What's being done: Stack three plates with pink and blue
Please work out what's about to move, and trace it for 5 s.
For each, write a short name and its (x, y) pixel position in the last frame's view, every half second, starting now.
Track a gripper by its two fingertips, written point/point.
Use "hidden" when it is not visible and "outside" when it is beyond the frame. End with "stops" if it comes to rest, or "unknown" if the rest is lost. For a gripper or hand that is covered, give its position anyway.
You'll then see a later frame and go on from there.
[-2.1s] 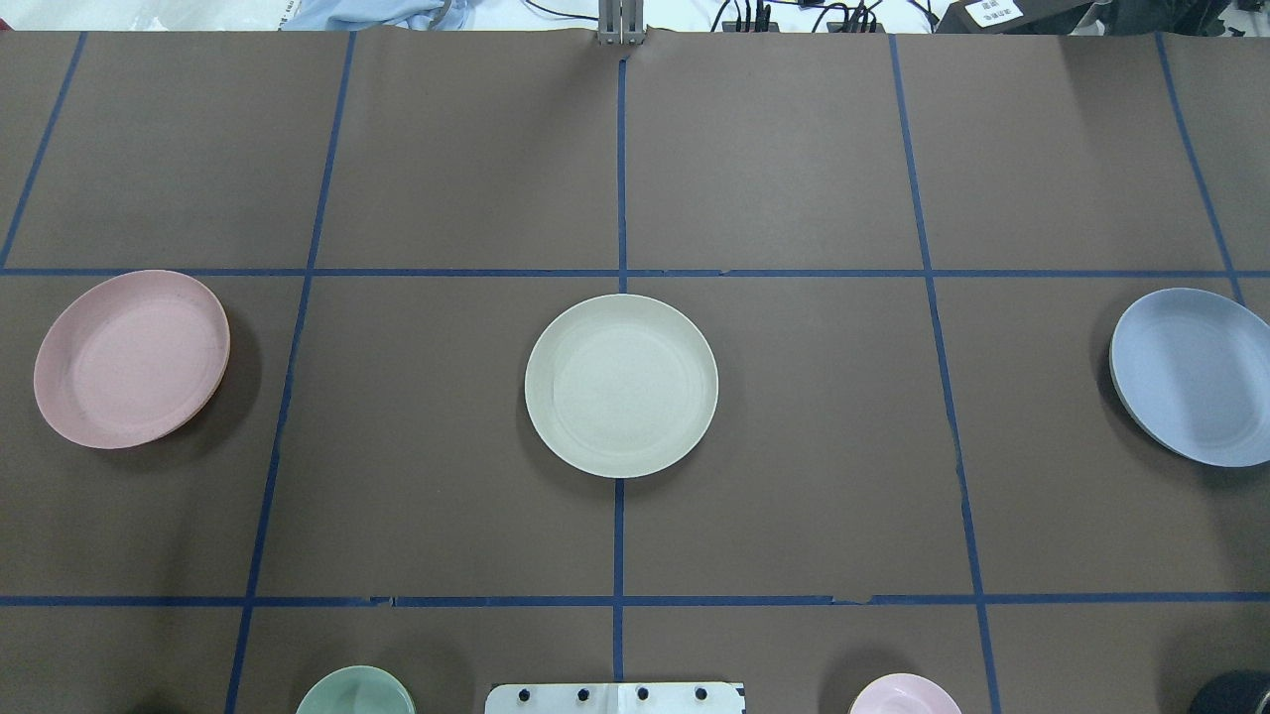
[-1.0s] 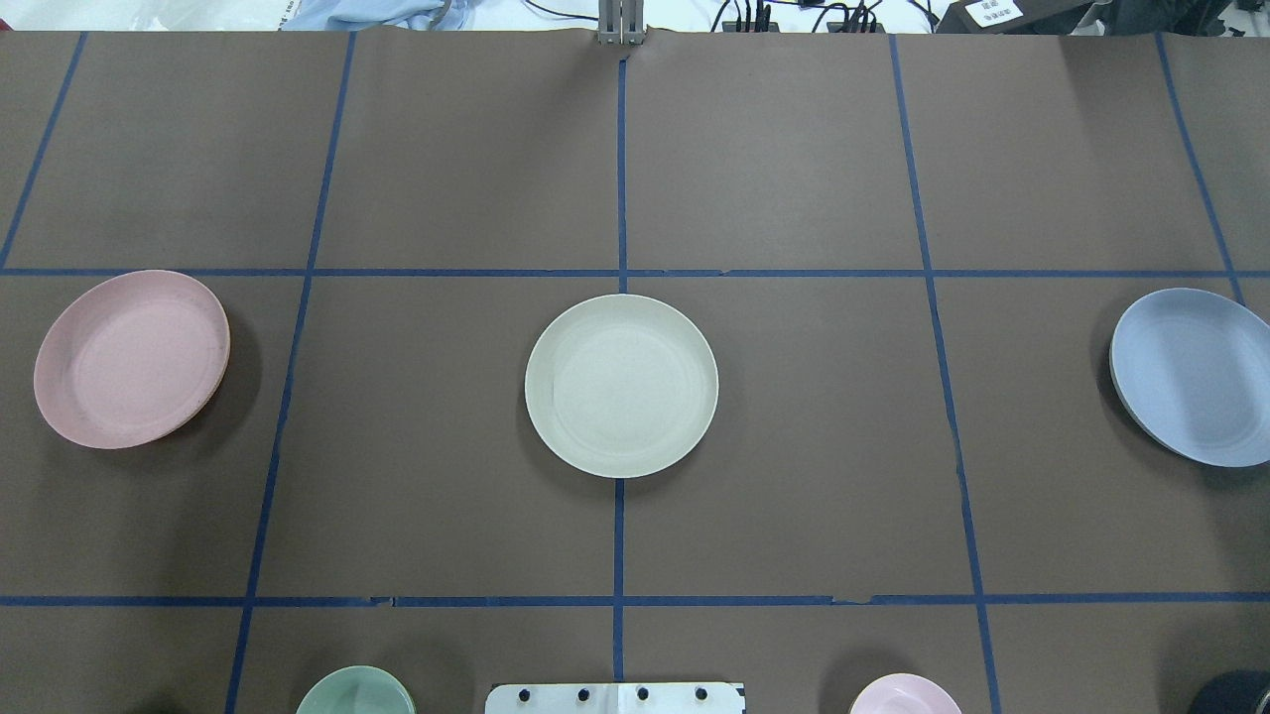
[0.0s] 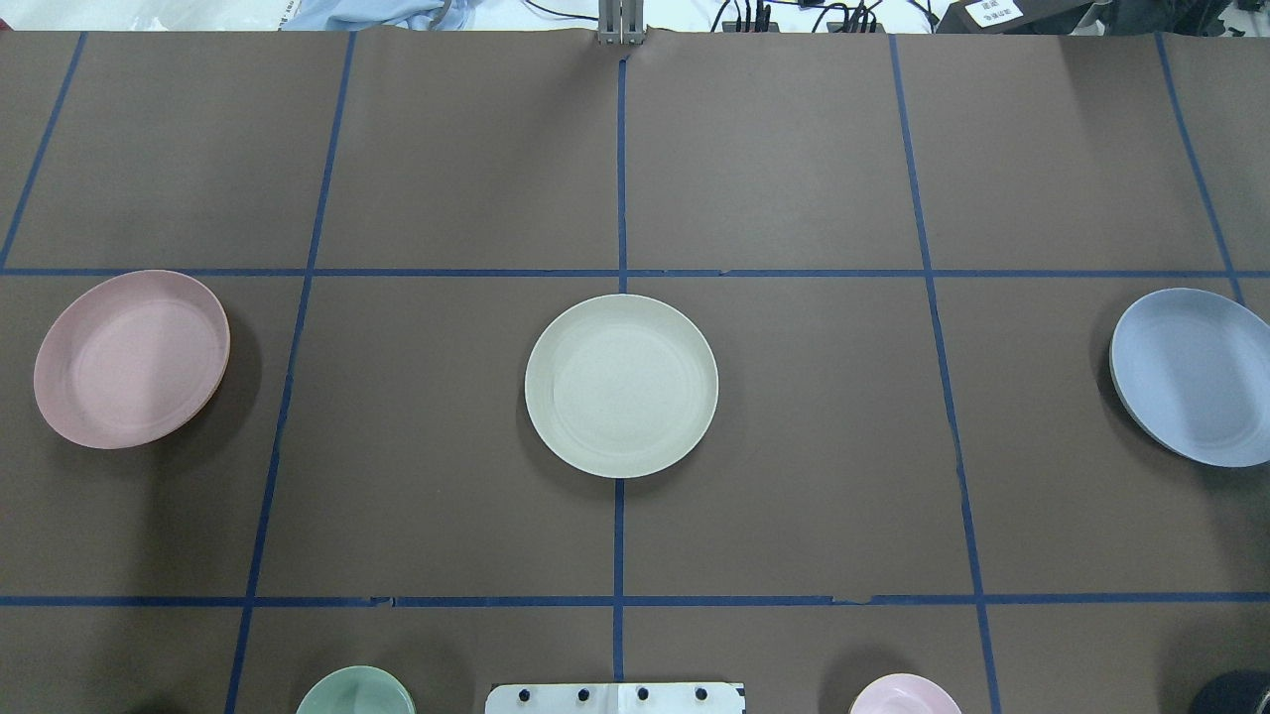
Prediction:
pink plate: (131, 359) (131, 359) (131, 359) (138, 360) (149, 363) (169, 320) (251, 259) (330, 241) (373, 244) (420, 256) (527, 309)
blue plate: (1201, 377) (1201, 377) (1201, 377) (1201, 377) (1201, 377) (1201, 377) (1201, 377) (1215, 386) (1250, 409) (1193, 398) (1174, 357)
robot's left gripper: outside outside/(36, 306) (20, 341)/(81, 340) (56, 356)/(85, 357) (73, 360)/(78, 360) (60, 337)/(63, 336) (175, 266)/(178, 264) (263, 279)/(266, 277) (279, 279)/(282, 277) (316, 286)/(319, 284) (447, 330)/(450, 328)
robot's right gripper: outside outside outside outside outside outside outside outside outside outside (1262, 348)/(1265, 348)

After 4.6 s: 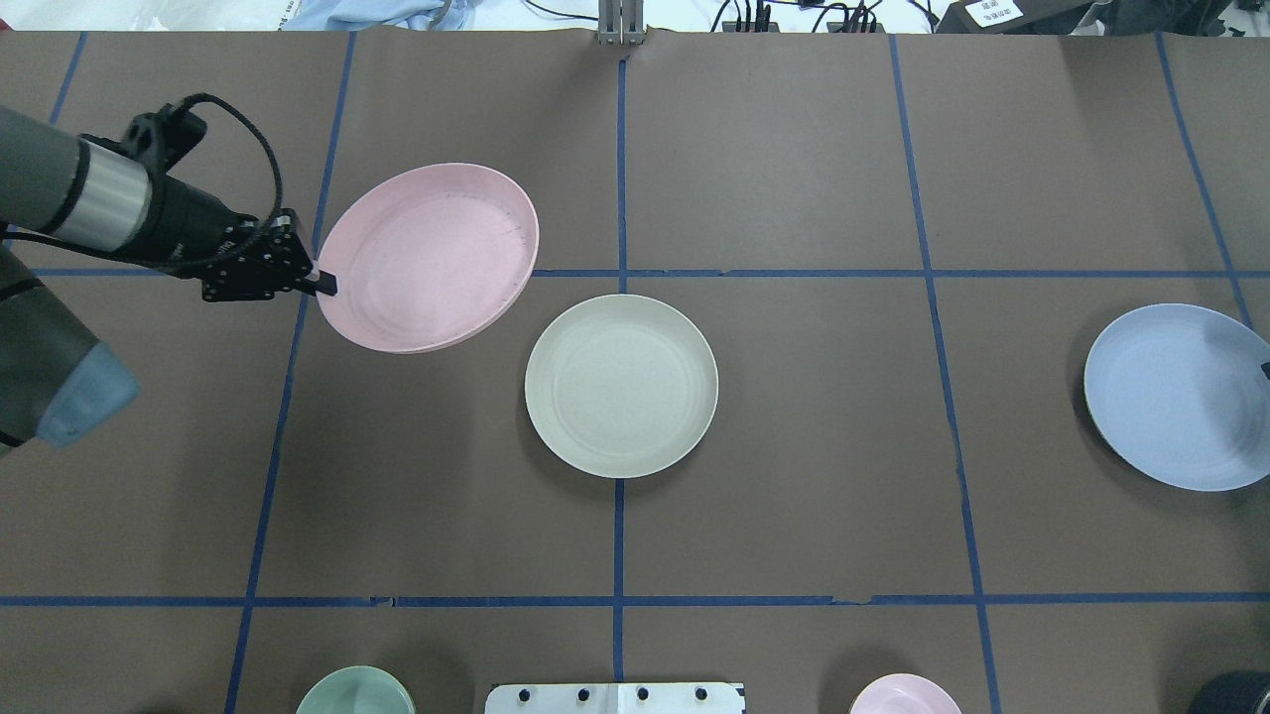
pink plate: (427, 258) (543, 317) (600, 353) (612, 370) (621, 383) stops
blue plate: (1185, 397) (1172, 351) (1161, 319) (1152, 297) (1120, 280) (946, 285) (730, 321) (626, 353) (604, 360) (601, 371) (601, 371)
robot's left gripper: (334, 291)/(337, 289) (461, 338)/(464, 337) (515, 403)/(518, 402) (528, 413)/(532, 411) (495, 387)/(543, 366) (374, 323)/(445, 301) (189, 274)/(268, 272) (11, 218)/(93, 240) outside/(61, 230) outside/(56, 234) outside/(35, 236)
robot's right gripper: outside (1261, 343)/(1264, 343) (1249, 310)/(1251, 310) (1241, 293)/(1243, 293) (1213, 290)/(1215, 291) (1029, 290)/(1032, 291) (795, 337)/(799, 338) (721, 367)/(725, 368) (687, 363)/(705, 367) (728, 311)/(799, 328) (912, 282)/(989, 285)

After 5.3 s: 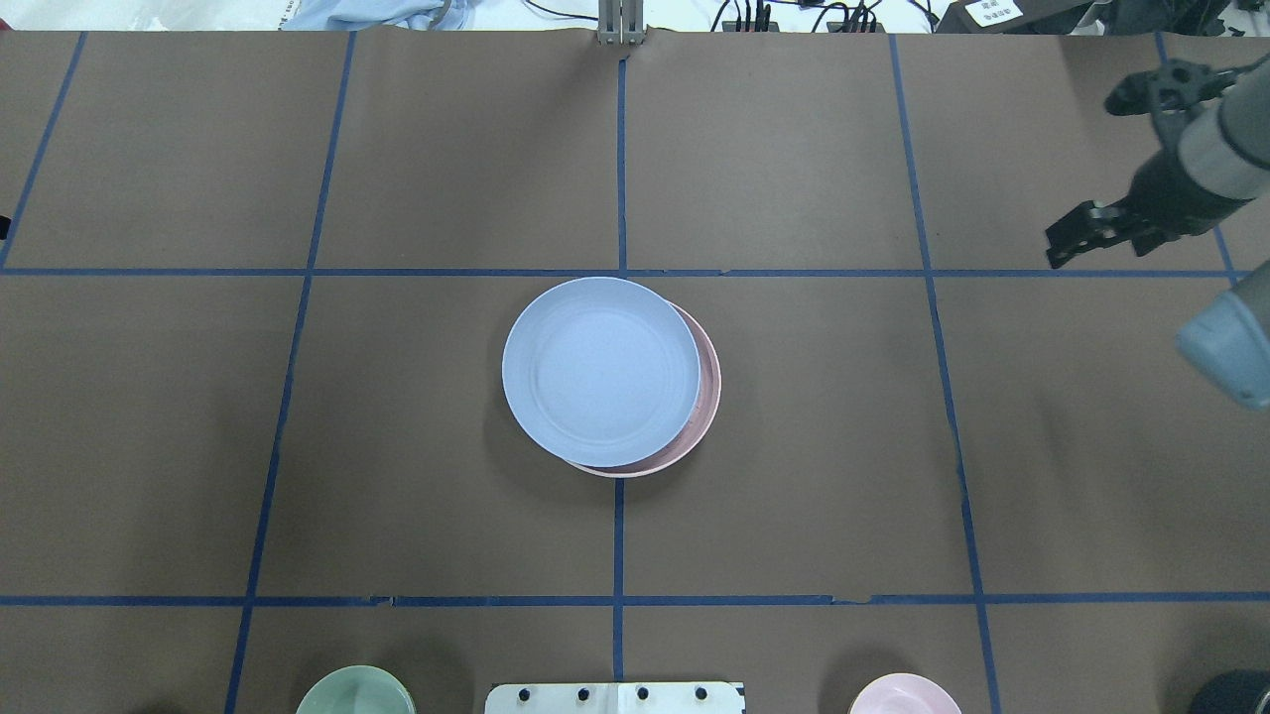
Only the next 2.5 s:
robot's left gripper: outside/(2, 228) outside outside outside outside outside
robot's right gripper: (1055, 264)/(1134, 252) outside outside outside outside outside

